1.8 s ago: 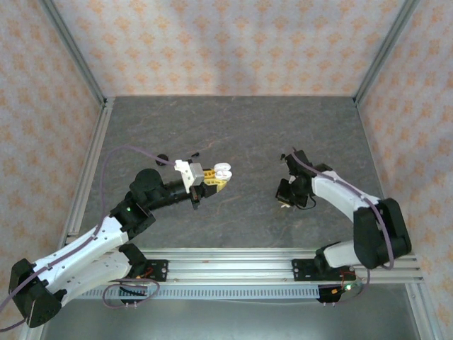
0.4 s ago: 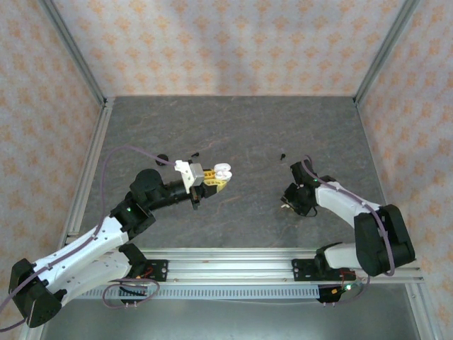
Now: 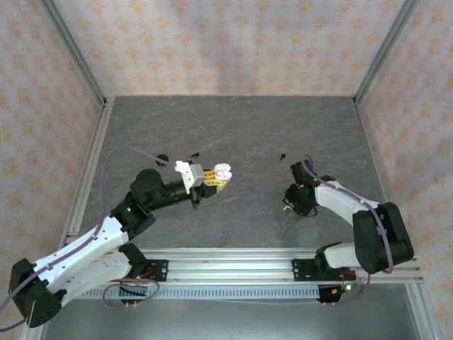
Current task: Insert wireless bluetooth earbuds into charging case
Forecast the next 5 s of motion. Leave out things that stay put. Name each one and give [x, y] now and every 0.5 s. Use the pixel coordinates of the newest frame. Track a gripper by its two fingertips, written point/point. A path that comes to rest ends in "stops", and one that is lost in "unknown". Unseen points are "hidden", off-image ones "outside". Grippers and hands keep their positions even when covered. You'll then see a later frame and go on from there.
robot's left gripper: [223, 176]/[224, 178] [223, 176]/[224, 178] [226, 177]/[226, 178] [227, 176]/[228, 178] [227, 172]/[228, 174] [227, 170]/[227, 171] stops
robot's right gripper: [284, 205]/[288, 207] [282, 201]/[284, 202] [284, 175]/[286, 175] [260, 160]/[262, 160] [239, 165]/[241, 164] [231, 159]/[232, 159] [227, 160]/[229, 160] [225, 163]/[227, 162] [224, 164]/[228, 162] stops

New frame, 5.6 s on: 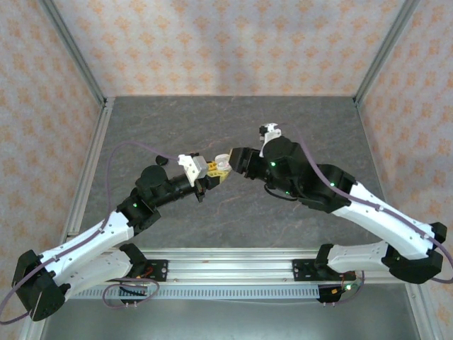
white charging case: [223, 163] [224, 166] [219, 168] [217, 169] [219, 171] [217, 170] [218, 160] [232, 150] [245, 149] [240, 152] [236, 154]
robot's left gripper: [224, 166]/[225, 168] [225, 170]/[226, 172] [220, 173]/[221, 175] [216, 174]/[217, 175] [220, 173]/[221, 174] [220, 175]/[221, 176] [209, 164]/[210, 165] [231, 153]/[233, 153] [245, 150]/[246, 150] [231, 146]/[243, 148] [161, 124]/[176, 122]
robot's right gripper: [228, 158]/[239, 156] [235, 152]/[245, 151] [230, 154]/[237, 154] [213, 159]/[217, 159] [218, 164]/[221, 164] [219, 167]/[223, 166] [245, 152]/[254, 150] [264, 170]/[275, 170] [270, 182]/[281, 184] [269, 184]/[279, 187] [264, 181]/[273, 185]

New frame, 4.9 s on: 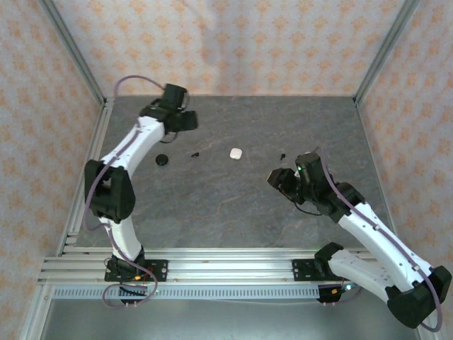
round black charging case: [162, 160] [162, 160] [162, 160] hidden hidden hidden hidden [239, 178] [240, 178] [241, 178] [243, 174]
robot's left gripper: [177, 122]/[192, 121] [152, 151]/[164, 148] [153, 159]/[166, 153] [156, 162]/[167, 158] [155, 166]/[165, 163] [182, 166]/[193, 168] [216, 174]/[224, 181] [234, 174]/[241, 183] [237, 172]/[244, 181] [237, 174]/[244, 183] [232, 164]/[244, 176]
robot's right gripper: [266, 182]/[276, 186] [252, 180]/[262, 185] [249, 177]/[258, 181] [248, 177]/[258, 181] [251, 175]/[261, 179] [263, 169]/[271, 174] [251, 163]/[258, 167] [237, 171]/[244, 175] [237, 174]/[242, 176] [239, 175]/[240, 176] [242, 172]/[244, 172]

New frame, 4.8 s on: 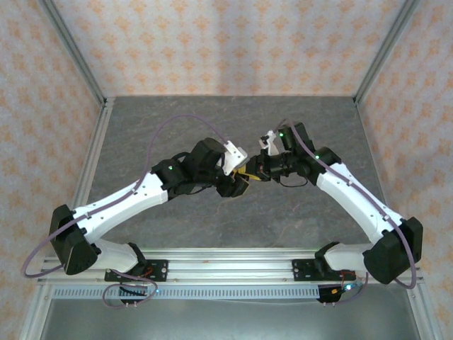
round black charging case: [242, 177] [246, 170] [246, 157] [246, 153] [247, 150] [246, 151] [241, 160] [221, 166] [199, 169] [186, 173] [181, 176]
robot's left gripper: [237, 171]/[246, 183] [220, 151]/[231, 160] [234, 154]/[241, 159] [243, 153]/[246, 156] [245, 151]/[248, 154] [247, 151]/[248, 152] [237, 164]/[239, 167] [219, 169]/[221, 171] [190, 173]/[192, 176] [180, 178]/[183, 181] [176, 180]/[179, 182]
robot's right gripper: [241, 174]/[242, 174] [245, 166]/[246, 166] [246, 154]/[247, 153] [248, 147]/[248, 147] [248, 147]/[248, 146] [249, 146]/[250, 145] [247, 153]/[249, 151] [249, 150]/[254, 149] [224, 150]/[230, 151] [199, 154]/[208, 156] [193, 150]/[202, 151]

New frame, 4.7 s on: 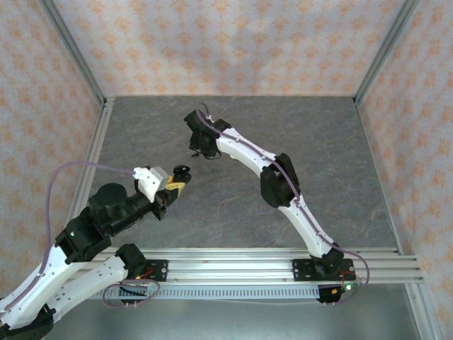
round black charging case: [182, 175] [180, 176] [178, 178] [175, 179] [184, 184] [202, 182] [217, 179] [223, 177] [223, 178] hidden hidden
black earbud: [195, 154] hidden hidden hidden hidden [245, 162] [246, 164] hidden hidden hidden hidden
robot's left gripper: [177, 179]/[179, 182] [176, 180]/[179, 182] [173, 182]/[175, 185] [170, 184]/[172, 187] [178, 191]/[180, 193] [197, 187]/[199, 189] [213, 181]/[215, 184] [219, 180]/[221, 183] [219, 183]/[221, 185] stops
robot's right gripper: [193, 149]/[201, 150] [194, 153]/[202, 154] [191, 155]/[199, 156] [195, 160]/[197, 160] [222, 177]/[223, 177] [244, 160]/[244, 160] [244, 162]/[244, 161] [227, 173]/[227, 173] [223, 172]/[224, 171] [222, 174]/[223, 173] [222, 176]/[223, 176]

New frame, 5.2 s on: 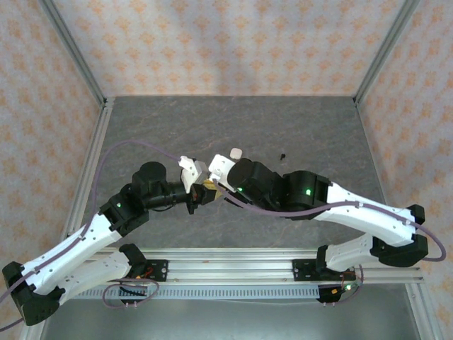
robot's left gripper: [221, 183]/[222, 186] [221, 183]/[223, 186] [223, 182]/[224, 185] [222, 180]/[224, 183] [222, 178]/[224, 181] [220, 179]/[221, 181] [217, 179]/[219, 182] [217, 174]/[219, 176] stops
robot's right gripper: [223, 178]/[223, 178] [222, 181]/[222, 180] [222, 184]/[224, 177] [222, 188]/[227, 174] [234, 172]/[244, 158] [264, 146]/[278, 141] [275, 159]/[285, 160] [274, 153]/[283, 155] [276, 153]/[286, 153] [278, 156]/[282, 156] [279, 162]/[281, 163]

